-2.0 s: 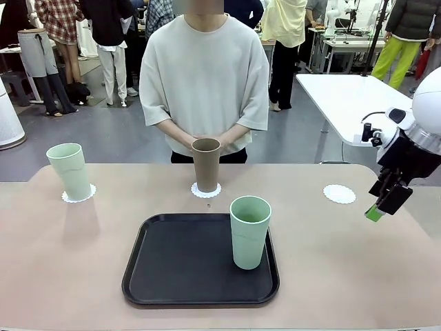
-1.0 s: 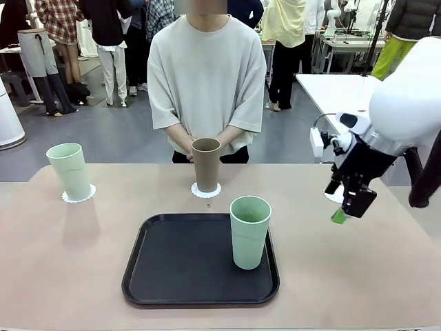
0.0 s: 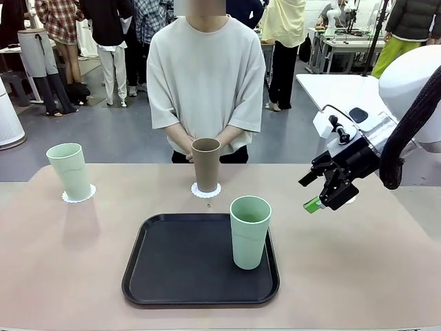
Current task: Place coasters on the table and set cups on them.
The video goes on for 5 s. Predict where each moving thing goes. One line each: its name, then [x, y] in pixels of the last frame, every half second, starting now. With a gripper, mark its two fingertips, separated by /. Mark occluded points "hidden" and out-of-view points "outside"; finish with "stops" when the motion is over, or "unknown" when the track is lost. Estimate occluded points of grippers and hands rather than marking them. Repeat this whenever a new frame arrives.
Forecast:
robot's right gripper: [302, 185]/[307, 209] [297, 182]/[299, 204] [289, 196]/[294, 218] [284, 214]/[293, 236] [278, 219]/[288, 243] [276, 218]/[286, 243] [274, 218]/[285, 244] [268, 224]/[278, 251] [263, 228]/[273, 256] [262, 229]/[272, 256] [255, 228]/[264, 255]

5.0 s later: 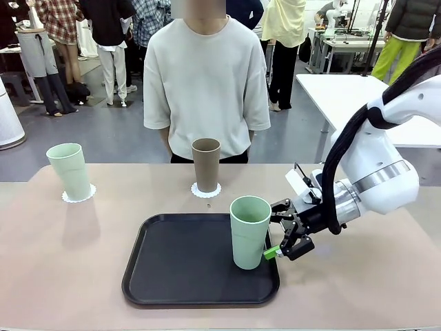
light green plastic cup: [249, 232] [249, 232] [249, 232] [247, 229] [247, 219] [265, 198] [282, 177] [289, 170] [320, 140] [348, 117] [357, 114]
robot's right gripper: [255, 228]/[264, 255] [247, 229]/[256, 257] [240, 230]/[250, 257] [237, 241]/[239, 245] [236, 227]/[240, 237] [241, 222]/[250, 245] [264, 188]/[276, 210] [274, 173]/[287, 195] [297, 150]/[305, 167] [342, 119]/[346, 131] [343, 119]/[347, 131]

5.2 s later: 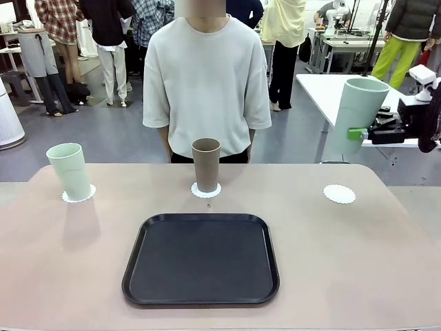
light green plastic cup: [357, 116] [362, 144] [355, 155] [354, 157] [352, 158] [351, 161] [347, 168] stops
robot's right gripper: [343, 124]/[348, 136] [352, 153]/[359, 166] [343, 161]/[349, 173] [342, 160]/[347, 171] [341, 163]/[346, 174] [340, 164]/[345, 176] [337, 171]/[343, 182] [336, 172]/[343, 185] [337, 174]/[345, 187] [340, 179]/[349, 192] [349, 179]/[356, 192]

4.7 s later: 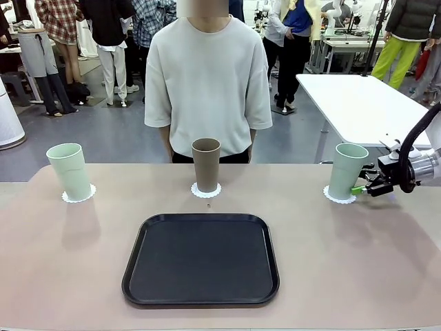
robot's right gripper: [343, 179]/[352, 192] [358, 180]/[364, 193] [377, 180]/[387, 198] [369, 174]/[385, 200] [369, 166]/[383, 193] [368, 167]/[383, 194] [369, 167]/[383, 194] [362, 147]/[369, 169] [382, 139]/[382, 133] [404, 168]/[418, 148] [417, 175]/[434, 154]

